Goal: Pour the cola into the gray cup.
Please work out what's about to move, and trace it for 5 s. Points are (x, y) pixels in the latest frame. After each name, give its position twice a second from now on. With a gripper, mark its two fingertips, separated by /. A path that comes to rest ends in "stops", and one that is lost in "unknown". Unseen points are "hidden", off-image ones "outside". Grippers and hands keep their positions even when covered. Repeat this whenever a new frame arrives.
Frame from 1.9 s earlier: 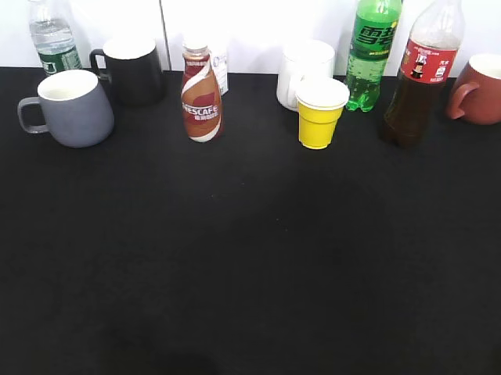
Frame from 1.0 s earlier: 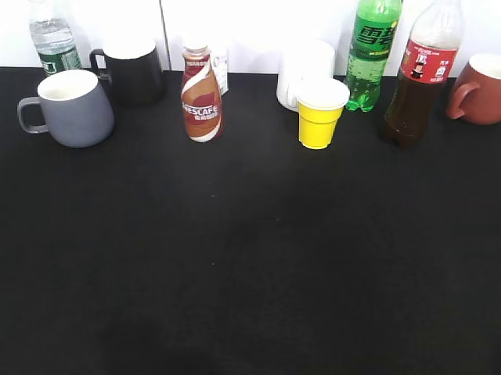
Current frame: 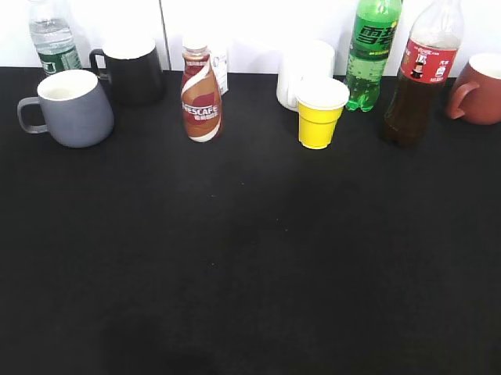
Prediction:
gray mug: (70, 109) (70, 109) (70, 108) (70, 108) (70, 106) (70, 106) (68, 103) (60, 88) (41, 11) (0, 0) (0, 0)
robot's left gripper: outside outside outside/(19, 138) outside/(30, 123) (2, 102)/(35, 105) (13, 107)/(41, 109) (24, 106)/(28, 106) (15, 85)/(19, 86) outside outside outside
robot's right gripper: outside outside outside outside outside outside outside outside outside outside (452, 133)/(499, 129)

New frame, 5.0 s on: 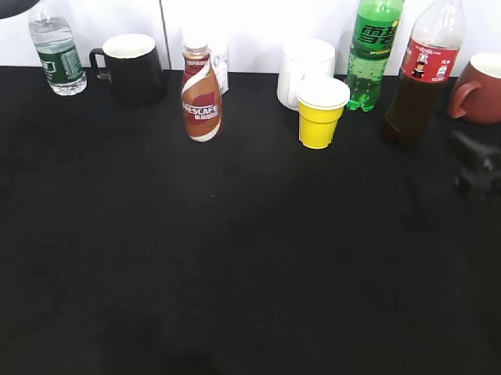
gray mug: (0, 0) (0, 0) (0, 0) (0, 0) (0, 0) (0, 0) (18, 10) (83, 71) (169, 109) (243, 120) (257, 112)
cola bottle: (424, 70) (425, 70) (425, 69) (424, 68) (424, 67) (424, 66) (421, 51) (430, 2) (406, 19) (393, 26) (395, 31)
robot's left gripper: outside outside outside outside outside outside outside (81, 29)/(83, 31) (212, 85)/(213, 88) (245, 61)/(246, 64) (255, 65)/(256, 68)
robot's right gripper: (454, 141)/(499, 137) (403, 104)/(443, 98) (399, 82)/(437, 76) (397, 82)/(435, 76) (391, 99)/(430, 96) (385, 96)/(420, 94) (379, 90)/(397, 90) (400, 29)/(424, 12) (374, 85)/(390, 58) (385, 72)/(398, 40) (403, 63)/(412, 28)

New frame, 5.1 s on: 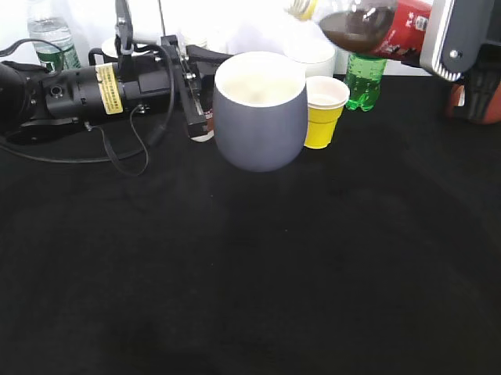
gray mug: (258, 111) (258, 120) (261, 123) (272, 125) (273, 126) (273, 126) (273, 128) (273, 129) (272, 130) (174, 17) (82, 37)
cola bottle: (395, 33) (392, 36) (392, 38) (394, 40) (397, 39) (400, 40) (400, 40) (410, 32) (440, 2) (463, 0) (474, 0)
robot's left gripper: (255, 65)/(256, 68) (256, 80)/(257, 82) (256, 83)/(258, 85) (269, 86)/(270, 88) (269, 86)/(270, 88) (269, 86)/(270, 88) (269, 87)/(270, 90) (269, 88)/(270, 91) (269, 89)/(270, 92) outside (24, 29)/(28, 29)
robot's right gripper: (406, 61)/(413, 26) (418, 54)/(421, 18) (419, 54)/(421, 18) (423, 52)/(425, 16) (432, 47)/(434, 11) (435, 46)/(435, 11) (437, 44)/(436, 9) (434, 44)/(435, 8) outside outside outside

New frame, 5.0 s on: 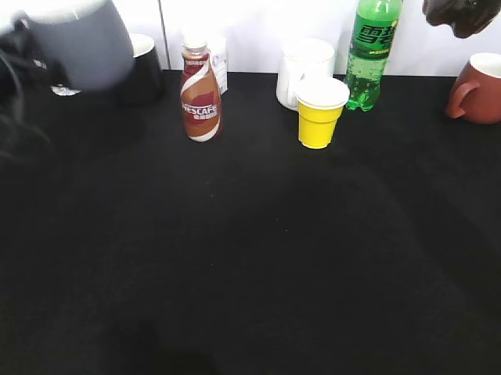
gray mug: (75, 41) (105, 85) (124, 113) stops
cola bottle: (475, 0) (478, 0) (479, 0) (479, 0) (477, 14) (465, 44) (445, 66) (440, 74) stops
robot's left gripper: (29, 36)/(33, 36) (78, 86)/(81, 86) (84, 107)/(87, 107) (75, 118)/(91, 118) (34, 115)/(52, 116) (3, 100)/(24, 102) (12, 101)/(32, 104) (13, 101)/(33, 105) (13, 101)/(33, 105) (11, 100)/(31, 104) outside
robot's right gripper: outside outside outside outside outside (430, 90)/(457, 89) (411, 97)/(436, 96) (410, 97)/(435, 96) (398, 110)/(447, 108) (424, 124)/(469, 122) outside

